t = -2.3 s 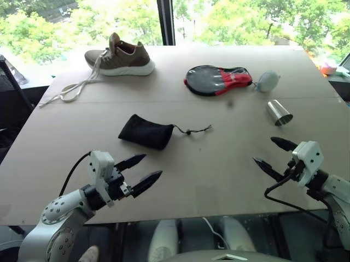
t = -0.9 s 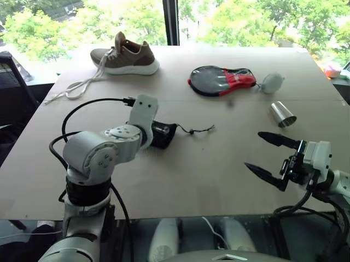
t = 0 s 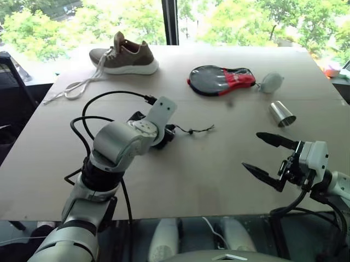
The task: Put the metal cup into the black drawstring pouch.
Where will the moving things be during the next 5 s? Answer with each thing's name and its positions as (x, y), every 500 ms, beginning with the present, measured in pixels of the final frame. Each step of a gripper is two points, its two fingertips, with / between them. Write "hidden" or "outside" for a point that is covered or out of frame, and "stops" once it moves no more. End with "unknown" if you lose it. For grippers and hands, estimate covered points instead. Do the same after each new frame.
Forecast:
black drawstring pouch: (150, 132) (149, 132) (150, 130) (156, 129) (156, 127) (157, 126) (164, 123) (165, 123) (165, 122) (166, 115) (168, 105)
metal cup: (283, 114) (283, 114) (283, 114) (283, 113) (283, 111) (283, 108) (213, 128) (192, 136) (189, 128) (183, 119) (179, 115)
left gripper: (164, 129)/(168, 137) (157, 127)/(164, 138) (160, 126)/(165, 135) (171, 126)/(172, 130) (171, 125)/(172, 128) (171, 123)/(172, 126) (179, 122)/(180, 126) (183, 123)/(184, 126) (183, 121)/(184, 125) (182, 114)/(183, 118) (184, 107)/(185, 110)
right gripper: (242, 163)/(256, 134) (242, 162)/(256, 133) (244, 157)/(260, 132) (251, 141)/(269, 126) (263, 126)/(277, 117) (275, 112)/(284, 109) (211, 138)/(217, 131) (190, 145)/(195, 139) (185, 136)/(190, 130) (178, 127)/(186, 119) (172, 125)/(183, 115)

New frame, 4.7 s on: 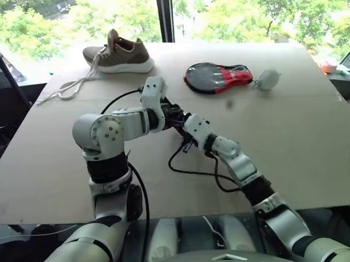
black drawstring pouch: (167, 110) (168, 102) (170, 101) (170, 102) (165, 115) (154, 111) (147, 109) (150, 110) (153, 110) (154, 108) (160, 95)
metal cup: (180, 117) (178, 113) (179, 114) (178, 114) (174, 121) (172, 117) (165, 117) (167, 118) (168, 118) (168, 117) (167, 108)
left gripper: (182, 111)/(183, 114) (185, 104)/(186, 107) (189, 105)/(190, 109) (188, 106)/(189, 109) (183, 114)/(184, 117) (174, 105)/(175, 108) (165, 104)/(166, 107) (170, 106)/(171, 110) (172, 106)/(173, 110) (173, 107)/(174, 110) (178, 106)/(179, 110)
right gripper: (175, 126)/(184, 117) (171, 125)/(183, 114) (176, 122)/(185, 114) (176, 123)/(185, 115) (178, 132)/(185, 116) (194, 136)/(205, 116) (191, 134)/(206, 117) (167, 131)/(173, 122) (167, 128)/(172, 124) (167, 127)/(171, 123) (163, 121)/(167, 116)

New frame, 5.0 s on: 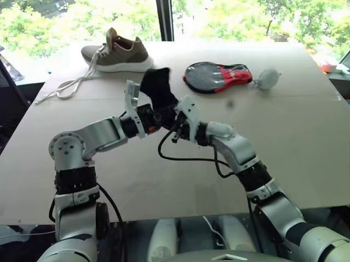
black drawstring pouch: (160, 95) (161, 116) (164, 122) (163, 118) (164, 115) (165, 108) (167, 102) (167, 112) (166, 122) (166, 126) (167, 119)
metal cup: (167, 108) (171, 121) (174, 125) (174, 122) (176, 119) (177, 116) (178, 112) (177, 119) (177, 127) (177, 130) (176, 125)
left gripper: (178, 106)/(179, 110) (176, 110)/(177, 113) (177, 112)/(179, 115) (178, 109)/(179, 112) (179, 108)/(181, 111) (181, 104)/(183, 107) (183, 100)/(185, 104) (184, 110)/(185, 113) (184, 119)/(185, 123) (184, 124)/(185, 127) (184, 117)/(186, 120)
right gripper: (163, 121)/(167, 116) (175, 131)/(178, 126) (183, 129)/(188, 123) (181, 131)/(185, 125) (178, 131)/(181, 127) (175, 126)/(179, 122) (173, 121)/(177, 117) (175, 129)/(180, 120) (177, 136)/(184, 123) (178, 139)/(187, 124) (176, 133)/(185, 119)

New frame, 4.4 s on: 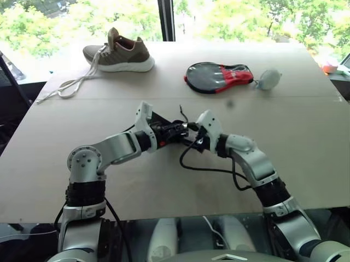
black drawstring pouch: (166, 128) (167, 120) (167, 113) (168, 113) (166, 120) (166, 118) (160, 121) (155, 126) (174, 130) (187, 140) (189, 141)
metal cup: (177, 132) (176, 126) (176, 121) (175, 120) (172, 124) (173, 121) (166, 124) (161, 129) (178, 128) hidden hidden
left gripper: (184, 125)/(185, 128) (184, 118)/(186, 121) (184, 111)/(186, 114) (188, 107)/(189, 110) (180, 110)/(182, 113) (173, 106)/(175, 110) (166, 109)/(167, 112) (162, 115)/(164, 118) (181, 116)/(185, 121) (200, 106)/(210, 113) (210, 105)/(214, 111)
right gripper: (178, 140)/(187, 125) (177, 134)/(186, 120) (175, 129)/(184, 115) (174, 131)/(180, 117) (177, 136)/(181, 118) (191, 132)/(200, 109) (186, 123)/(191, 108) (186, 114)/(188, 105) (214, 104)/(214, 98) (215, 101)/(213, 96) (213, 101)/(212, 96)

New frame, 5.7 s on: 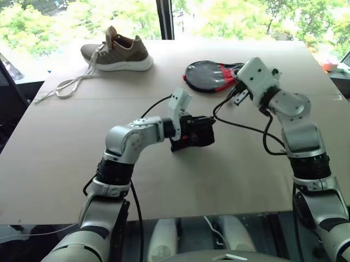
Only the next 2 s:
black drawstring pouch: (192, 135) (186, 138) (185, 134) stops
left gripper: (214, 118)/(215, 121) (208, 126)/(209, 129) (191, 115)/(201, 116) (163, 118)/(180, 122) (138, 132)/(157, 139)
right gripper: (235, 76)/(235, 71) (251, 94)/(252, 90) (243, 120)/(253, 110) (246, 145)/(263, 129) (258, 160)/(277, 143)

